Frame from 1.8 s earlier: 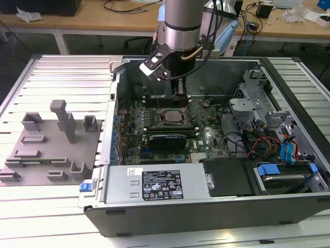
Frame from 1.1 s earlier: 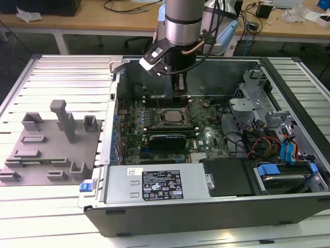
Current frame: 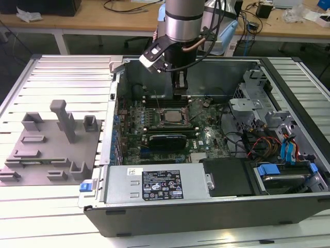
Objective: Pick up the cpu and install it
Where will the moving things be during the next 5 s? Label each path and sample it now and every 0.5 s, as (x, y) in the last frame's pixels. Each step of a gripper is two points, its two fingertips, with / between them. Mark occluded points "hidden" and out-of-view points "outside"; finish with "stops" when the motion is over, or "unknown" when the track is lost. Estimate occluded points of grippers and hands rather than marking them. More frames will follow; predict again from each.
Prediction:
gripper: (177, 100)/(176, 100) (177, 97)/(177, 97) (177, 95)/(177, 95) (179, 95)/(179, 95) (183, 95)/(183, 95) (186, 95)/(186, 94) (190, 95)/(190, 94) (194, 94)/(194, 94) (198, 94)/(198, 94) (200, 94)/(200, 94) (203, 94)/(203, 94)

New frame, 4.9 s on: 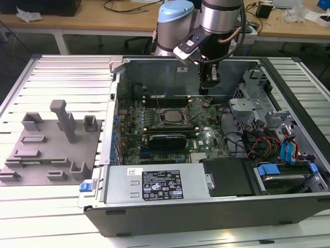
gripper: (202, 94)/(202, 94) (206, 94)/(206, 94) (206, 94)/(206, 94) (207, 95)/(207, 95) (208, 97)/(208, 97) (208, 99)/(208, 99) (208, 102)/(208, 101) (208, 104)/(208, 104) stops

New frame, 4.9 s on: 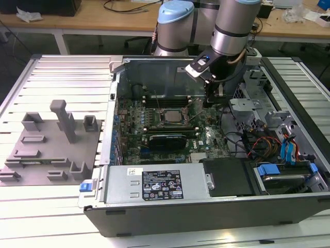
metal CPU socket load plate: (195, 109) (195, 109) (195, 109) (195, 109) (194, 109) (193, 109) (191, 108) (189, 108) (184, 110) (176, 115) (174, 116)
gripper: (207, 106)/(207, 106) (207, 107)/(206, 106) (205, 107)/(205, 106) (205, 107)/(205, 106) (204, 107)/(204, 106) (202, 107)/(202, 106) (199, 107)/(199, 107) (196, 107)/(196, 107) (193, 107)/(193, 107) (189, 107)/(189, 107) (185, 107)/(185, 107)

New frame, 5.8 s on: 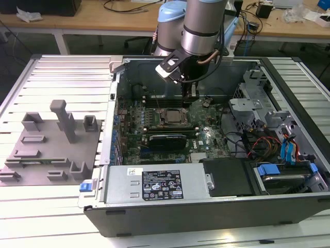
gripper: (185, 107)/(185, 107) (184, 108)/(184, 107) (184, 108)/(184, 108) (184, 108)/(184, 108) (179, 110)/(179, 109) (178, 111)/(178, 111) stops

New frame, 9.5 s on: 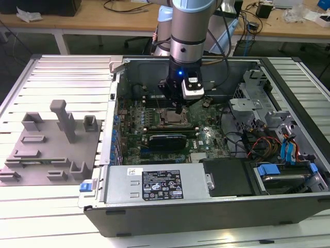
gripper: (179, 113)/(179, 113) (179, 113)/(179, 113) (179, 113)/(179, 113) (179, 113)/(179, 113) (179, 113)/(179, 113) (177, 114)/(177, 114) (175, 115)/(175, 115) (172, 115)/(172, 115) (168, 116)/(168, 116) (167, 117)/(166, 117) (165, 118)/(165, 118)

